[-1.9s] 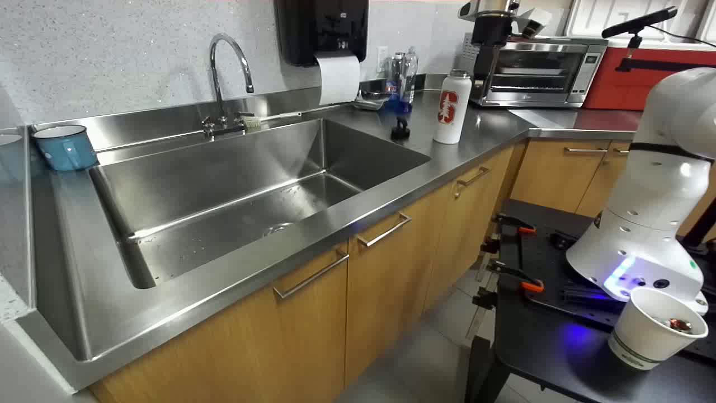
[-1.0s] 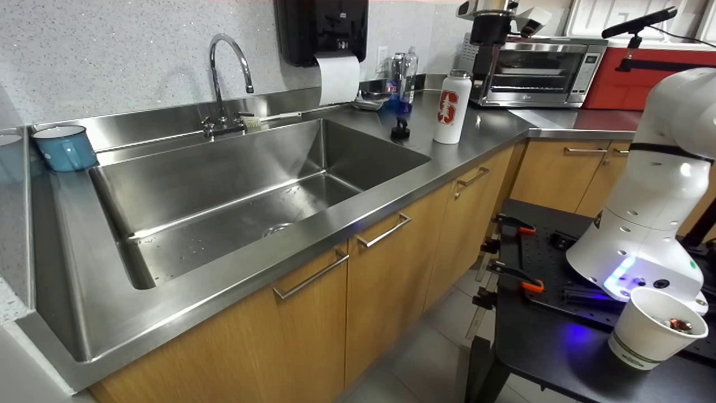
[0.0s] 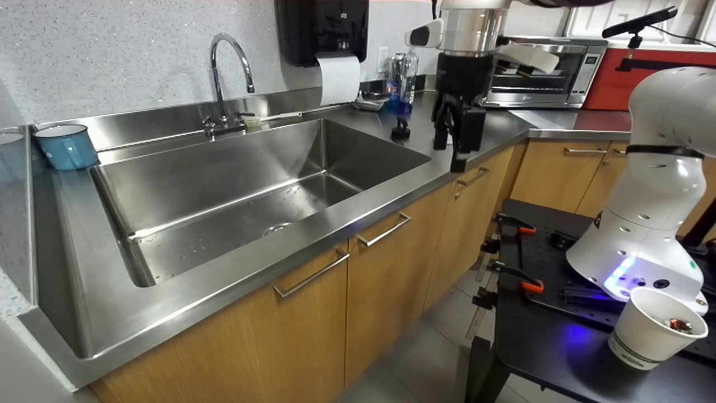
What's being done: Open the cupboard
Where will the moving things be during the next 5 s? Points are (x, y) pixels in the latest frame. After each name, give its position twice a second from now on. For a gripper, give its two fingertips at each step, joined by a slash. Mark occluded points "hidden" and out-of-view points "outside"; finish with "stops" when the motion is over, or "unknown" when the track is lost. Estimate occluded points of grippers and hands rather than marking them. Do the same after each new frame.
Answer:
gripper: (437, 151)/(454, 172) (439, 191)/(459, 220) (439, 193)/(459, 224) (439, 236)/(453, 286) (415, 258)/(414, 311) (389, 295)/(385, 345) (366, 293)/(365, 340) (368, 277)/(367, 318) (354, 272)/(352, 302) (334, 265)/(333, 294) (325, 259)/(325, 288)

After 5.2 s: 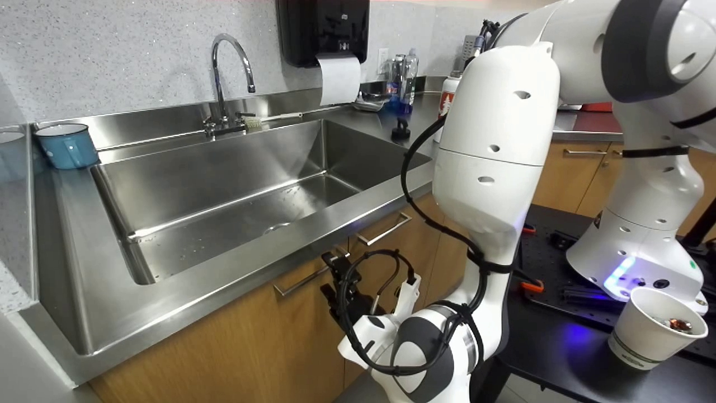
wooden cupboard door with metal handle: (260, 349) (260, 349) (260, 350) (261, 357) (265, 368) (268, 378) (269, 383) (270, 387) stops
gripper: (325, 257)/(325, 286) (322, 256)/(322, 276) (322, 259)/(322, 264) (332, 272)/(332, 276) (350, 299)/(350, 304) (360, 348)/(360, 358) (350, 351)/(350, 395) (368, 322)/(365, 396) (419, 234)/(408, 305) (416, 195)/(412, 220) (410, 212)/(409, 219)

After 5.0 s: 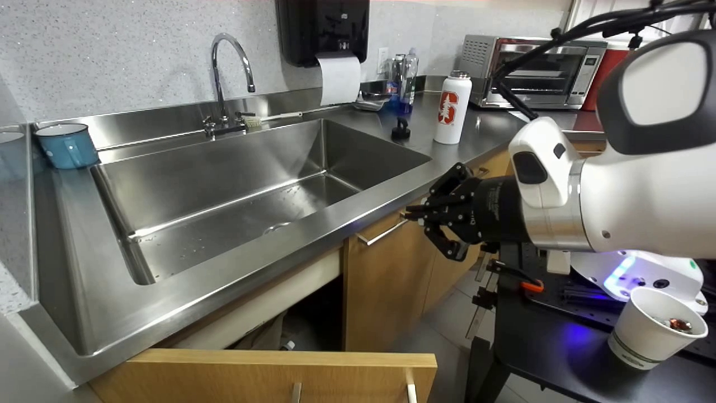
wooden cupboard door with metal handle: (271, 391) (271, 391) (271, 391) (271, 391) (271, 391) (271, 391) (271, 391) (269, 394) (224, 394) (176, 394) (128, 394)
gripper: (410, 212)/(409, 219) (395, 222)/(395, 222) (414, 210)/(414, 211) (424, 273)/(424, 273) (404, 301)/(404, 301) (360, 300)/(361, 300) (348, 326)/(349, 327) (330, 353)/(331, 353) outside outside (390, 356)/(391, 357)

